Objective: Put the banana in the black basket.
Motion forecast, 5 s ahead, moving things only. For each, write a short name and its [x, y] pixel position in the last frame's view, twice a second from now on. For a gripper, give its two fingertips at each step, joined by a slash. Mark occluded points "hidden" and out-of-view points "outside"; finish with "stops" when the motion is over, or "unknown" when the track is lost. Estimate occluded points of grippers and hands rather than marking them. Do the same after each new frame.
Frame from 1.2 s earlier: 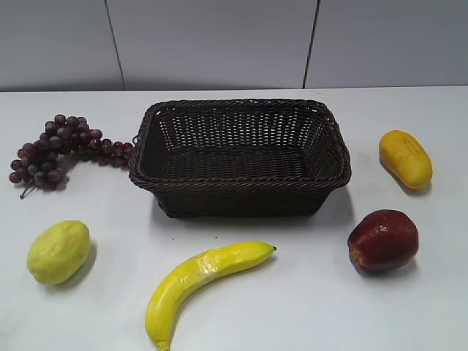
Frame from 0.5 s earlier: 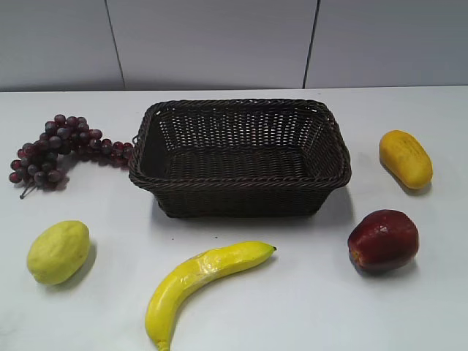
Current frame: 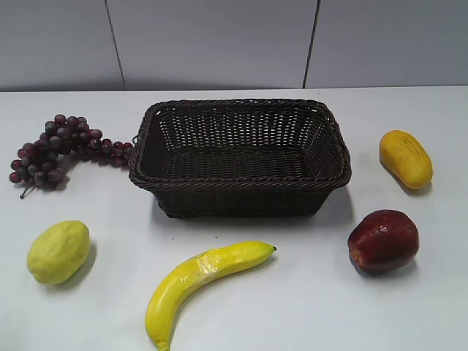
yellow banana: [199, 281] [199, 281] [199, 281] [199, 281] [199, 281] [191, 283] [184, 228] [218, 142] [236, 120] [241, 135] [260, 155]
robot's left gripper: outside outside [137, 210]/[155, 246] [184, 242]/[199, 279] [187, 262]/[203, 302] [189, 276]/[198, 297] [184, 220]/[191, 243] [206, 110]/[206, 134] [231, 108]/[227, 129] [238, 96]/[236, 132] [210, 73]/[215, 118]

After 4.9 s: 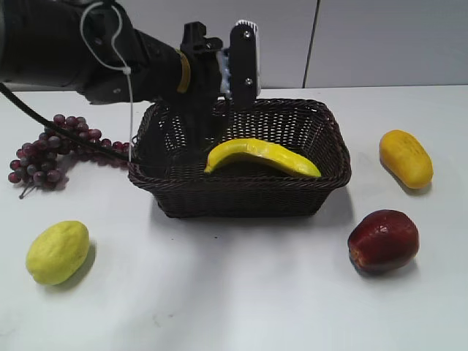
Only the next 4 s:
robot's left gripper: [227, 77]/[227, 124] [125, 62]/[146, 96] [15, 75]/[50, 85] outside outside outside stops

